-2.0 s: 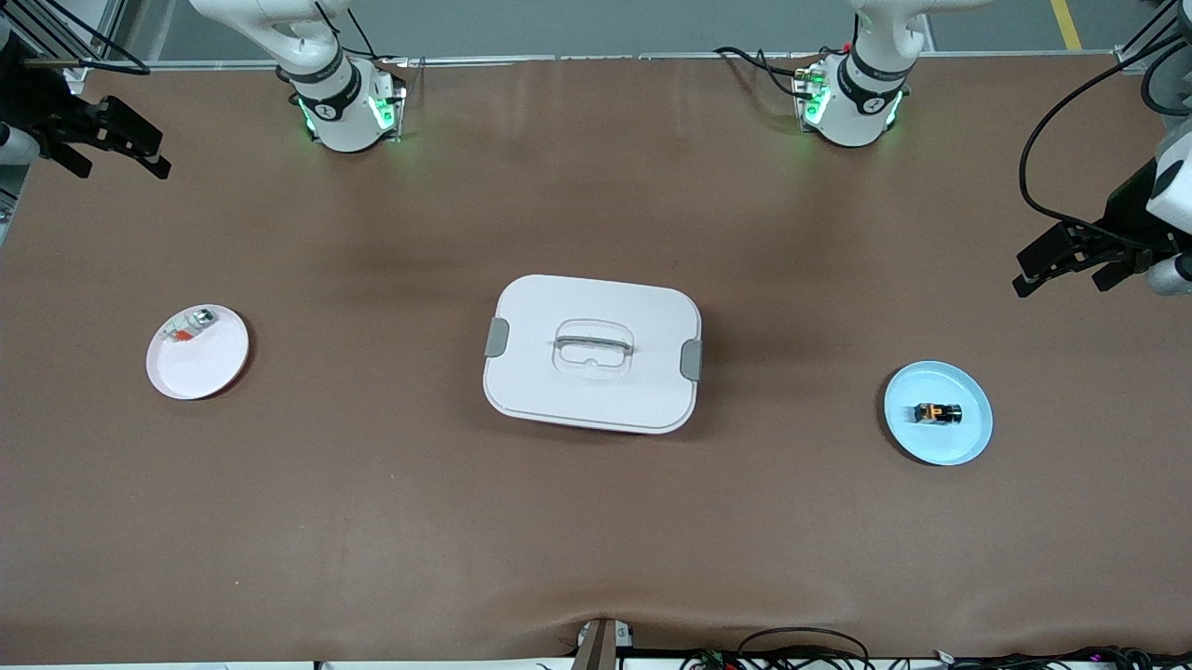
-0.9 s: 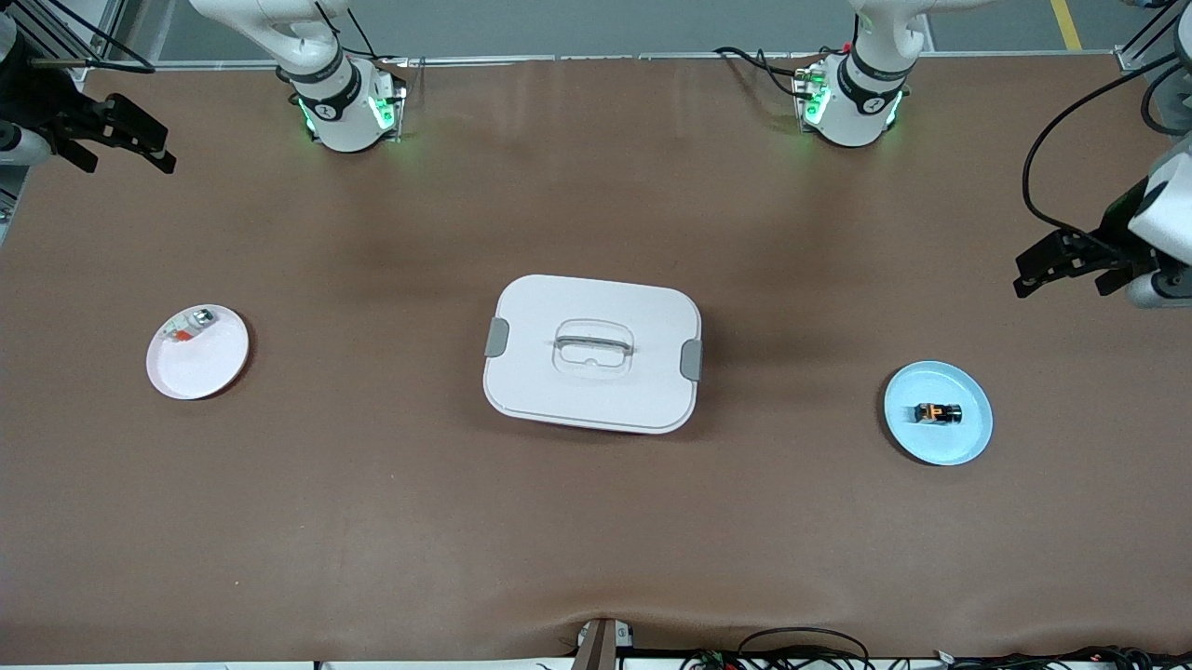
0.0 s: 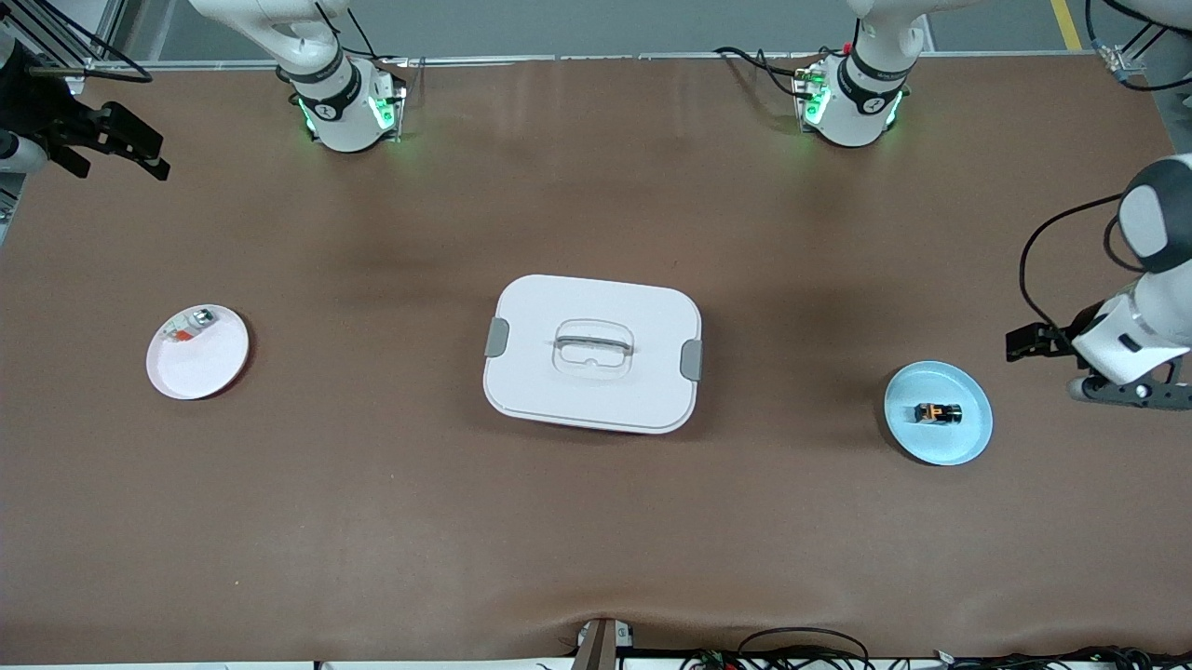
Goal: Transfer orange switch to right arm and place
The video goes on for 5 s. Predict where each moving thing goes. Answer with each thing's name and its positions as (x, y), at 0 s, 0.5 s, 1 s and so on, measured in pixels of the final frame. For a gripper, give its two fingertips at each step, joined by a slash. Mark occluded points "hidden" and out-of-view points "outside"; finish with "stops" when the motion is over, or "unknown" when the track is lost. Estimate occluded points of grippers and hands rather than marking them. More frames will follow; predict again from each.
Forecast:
robot's left gripper: (1013, 356)/(1079, 362) (984, 387)/(1044, 393) (942, 408)/(999, 409) (929, 411)/(984, 415) (919, 406)/(972, 411) (918, 407)/(970, 413) (911, 412)/(963, 417) (916, 414)/(955, 418) (918, 417)/(957, 420) (925, 423)/(965, 426) (938, 418)/(980, 421)
robot's right gripper: (90, 171)/(164, 174) (86, 175)/(159, 178) (87, 177)/(160, 180) (83, 181)/(154, 185) (74, 194)/(149, 196) (77, 195)/(152, 195) (52, 195)/(132, 194) (62, 200)/(141, 199) (64, 199)/(142, 199) stops

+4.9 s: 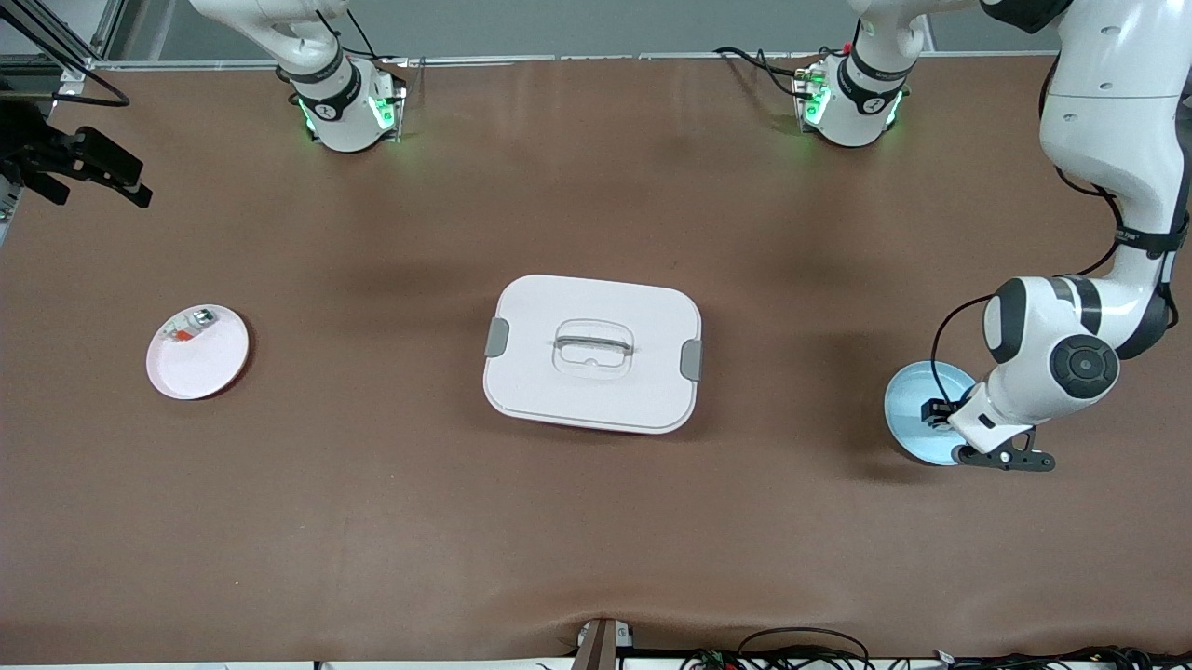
orange and black switch: (948, 411) (946, 390) (935, 366) (899, 343) (848, 330) (796, 310) (742, 287) (696, 288) (630, 287) (551, 278) (510, 262)
robot's left gripper: (935, 421)/(976, 424) (935, 402)/(978, 406) (923, 372)/(968, 374) (886, 352)/(931, 350) (836, 340)/(879, 327) (784, 320)/(824, 301) (732, 293)/(770, 271) (689, 297)/(717, 265) (618, 308)/(632, 267) (544, 295)/(554, 252) (507, 281)/(513, 237)
robot's right gripper: (69, 198)/(146, 200) (84, 197)/(159, 199) (88, 199)/(163, 200) (112, 224)/(183, 226) (138, 254)/(205, 257) (147, 263)/(213, 267) (161, 264)/(222, 268) (208, 273)/(259, 273) (248, 275)/(288, 268) (318, 277)/(352, 260) (377, 275)/(411, 254)

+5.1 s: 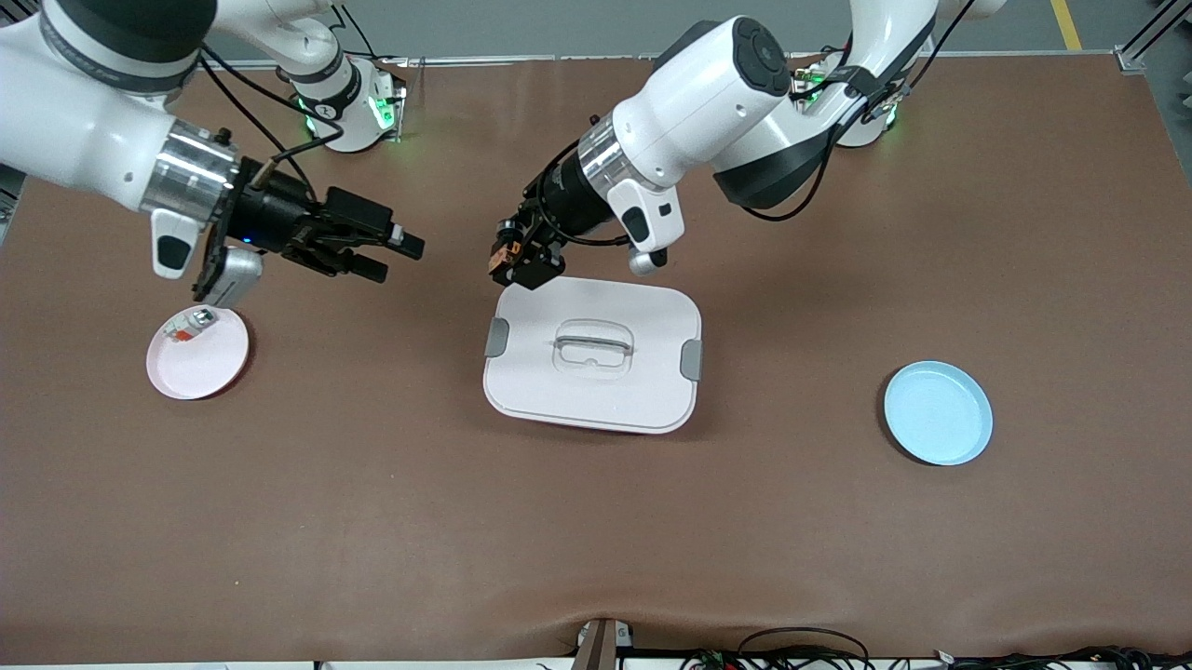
orange and black switch: (503, 259) (492, 255) (492, 255) (492, 255) (492, 255) (492, 255) (490, 255) (488, 256) (486, 263) (484, 273) (477, 282)
robot's left gripper: (500, 279)/(506, 236) (488, 278)/(494, 234) (488, 278)/(494, 234) (488, 278)/(493, 234) (488, 279)/(493, 235) (488, 279)/(493, 235) (488, 279)/(493, 235) (488, 280)/(493, 236) (489, 281)/(494, 235) (492, 286)/(497, 227) (525, 300)/(529, 240)
robot's right gripper: (388, 274)/(423, 252) (417, 256)/(454, 230) (448, 251)/(488, 223) (452, 252)/(493, 224) (461, 260)/(502, 233) (470, 268)/(512, 243) (477, 270)/(515, 247) (496, 267)/(515, 254) (496, 268)/(516, 255) (497, 274)/(516, 261) (481, 292)/(502, 276)

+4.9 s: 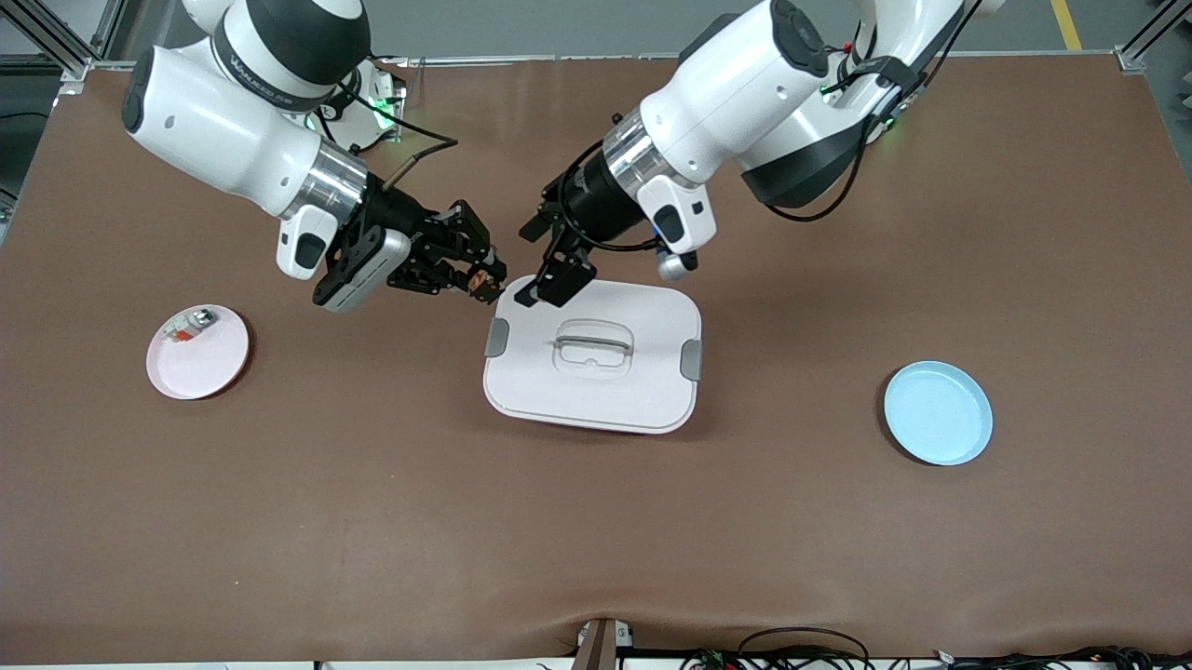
orange and black switch: (482, 281) (428, 294) (361, 305) (293, 313) (249, 318) (206, 322) (174, 329) (166, 338) (167, 344) (177, 348) (188, 351)
robot's left gripper: (520, 299)/(524, 239) (554, 279)/(573, 226) (604, 248)/(651, 215) (673, 258)/(734, 237) (805, 271)/(876, 258) (917, 300)/(991, 288) (1016, 294)/(1090, 285) (1052, 292)/(1122, 282) (1076, 268)/(1143, 257) (1097, 264)/(1161, 249) (1102, 260)/(1165, 244)
robot's right gripper: (484, 290)/(504, 274) (430, 305)/(451, 287) (361, 315)/(380, 295) (281, 323)/(298, 300) (221, 327)/(235, 304) (184, 327)/(197, 304) (164, 341)/(177, 319) (166, 349)/(176, 328) (170, 355)/(177, 334) (177, 358)/(184, 339) (188, 363)/(194, 344)

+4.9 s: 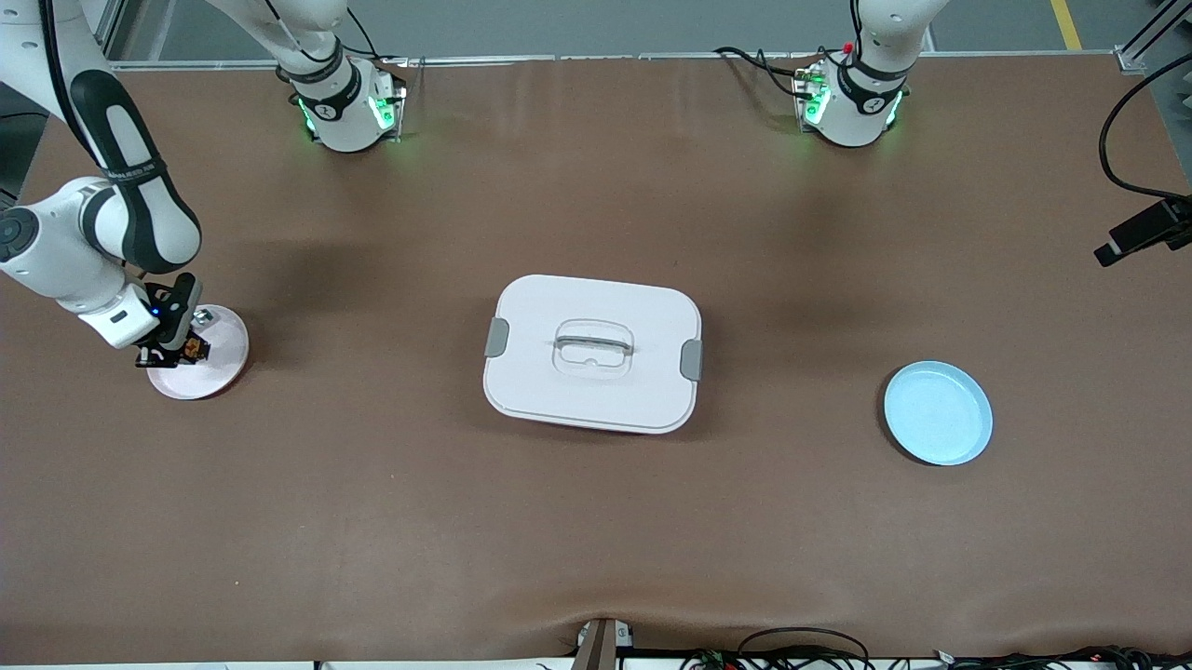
robot's left gripper: (1102, 260)/(1166, 245) (1095, 257)/(1158, 244) (1094, 254)/(1156, 242) (1092, 254)/(1153, 243) (1082, 254)/(1145, 245) (1084, 249)/(1155, 243) (1047, 240)/(1123, 241) (1014, 243)/(1091, 247) (1022, 245)/(1099, 247) (1029, 246)/(1108, 247) (1031, 246)/(1110, 246)
robot's right gripper: (186, 361)/(193, 342) (198, 365)/(203, 347) (203, 365)/(208, 346) (204, 365)/(209, 346) (195, 376)/(208, 333) (189, 371)/(210, 327) (175, 350)/(209, 306) (192, 321)/(236, 282) (182, 306)/(235, 274) (150, 293)/(212, 270) (146, 291)/(209, 273)

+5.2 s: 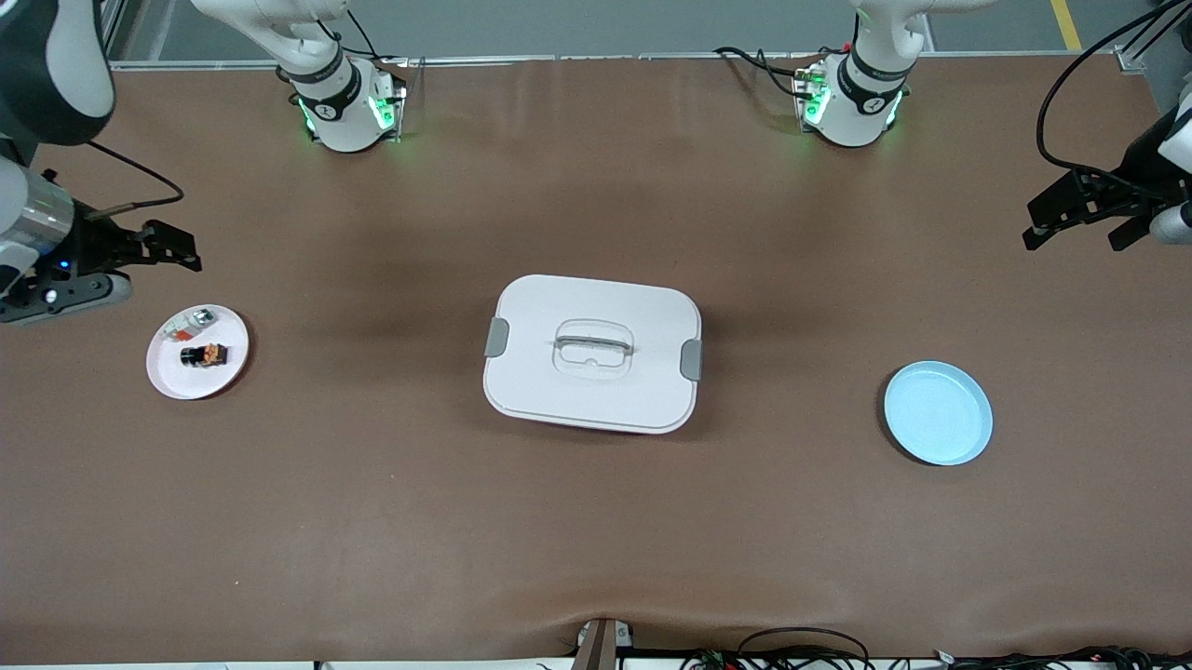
robot's right gripper: (128, 282)/(194, 264) (82, 288)/(154, 275) (43, 274)/(120, 264) (34, 270)/(111, 260) (43, 263)/(117, 253) (46, 262)/(120, 251) (69, 260)/(143, 250) (66, 251)/(141, 241) (66, 242)/(142, 232) (58, 227)/(137, 220) (47, 206)/(127, 200)

